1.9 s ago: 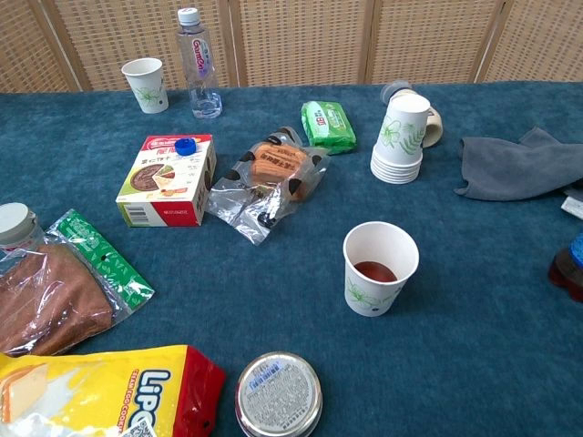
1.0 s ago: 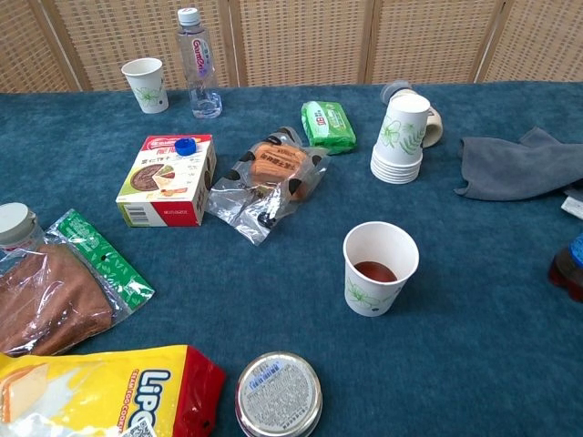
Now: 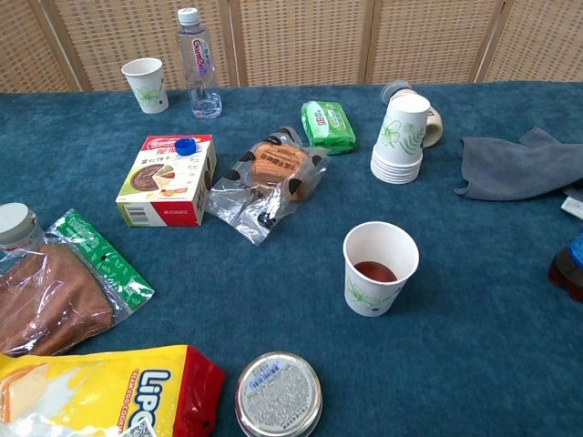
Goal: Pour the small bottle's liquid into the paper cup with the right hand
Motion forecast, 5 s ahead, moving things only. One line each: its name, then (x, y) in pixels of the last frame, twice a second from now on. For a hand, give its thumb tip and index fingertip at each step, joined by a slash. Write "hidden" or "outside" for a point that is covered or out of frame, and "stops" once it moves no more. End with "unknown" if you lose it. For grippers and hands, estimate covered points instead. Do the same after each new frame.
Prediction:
small bottle of brown liquid with blue label: (571, 268) (571, 268) (571, 268) (571, 268) (571, 268) (573, 267) (576, 258) (576, 243) (573, 223) (568, 203) (557, 185)
right robot hand: outside outside (581, 250)/(570, 189) (581, 250)/(569, 179) (581, 250)/(561, 177) (581, 250)/(566, 187) outside outside (580, 211)/(557, 173) (565, 203)/(535, 165) (537, 204)/(506, 164)

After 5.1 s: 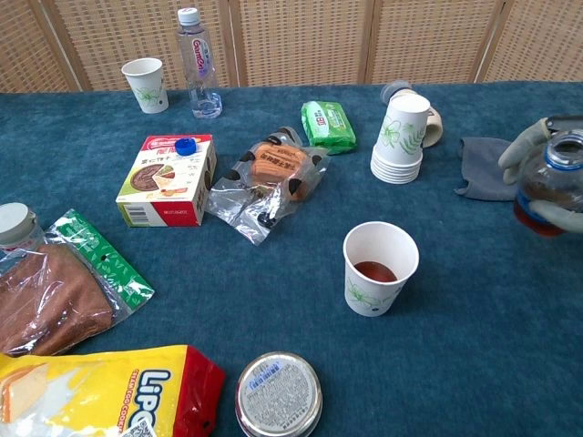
small bottle of brown liquid with blue label: (553, 184) (527, 188) (504, 186) (502, 190) (492, 196) (478, 200) (463, 199) (453, 199) stops
right robot hand: (530, 206)/(500, 166) (498, 214)/(467, 176) (476, 216)/(445, 178) (472, 220)/(442, 181) (465, 226)/(436, 188) (454, 228)/(426, 190) (441, 226)/(413, 189) (434, 223)/(407, 188) (437, 222)/(408, 185) (440, 223)/(410, 185) (442, 223)/(409, 183)

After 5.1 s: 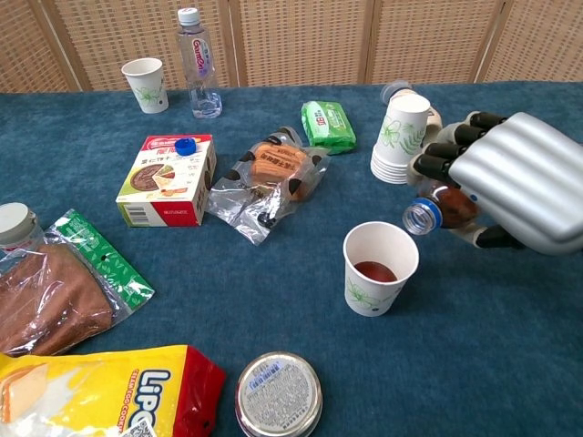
small bottle of brown liquid with blue label: (451, 202) (449, 206) (445, 202) (445, 202) (447, 200) (458, 191) (492, 153) (537, 119) (567, 135) (579, 175) hidden
right robot hand: (442, 223)/(409, 183) (444, 227)/(405, 187) (444, 221)/(404, 182) (444, 221)/(403, 182) (443, 221)/(404, 181) (439, 219)/(409, 175) (463, 184)/(440, 142) (512, 134)/(495, 98) (561, 110)/(547, 79) outside outside

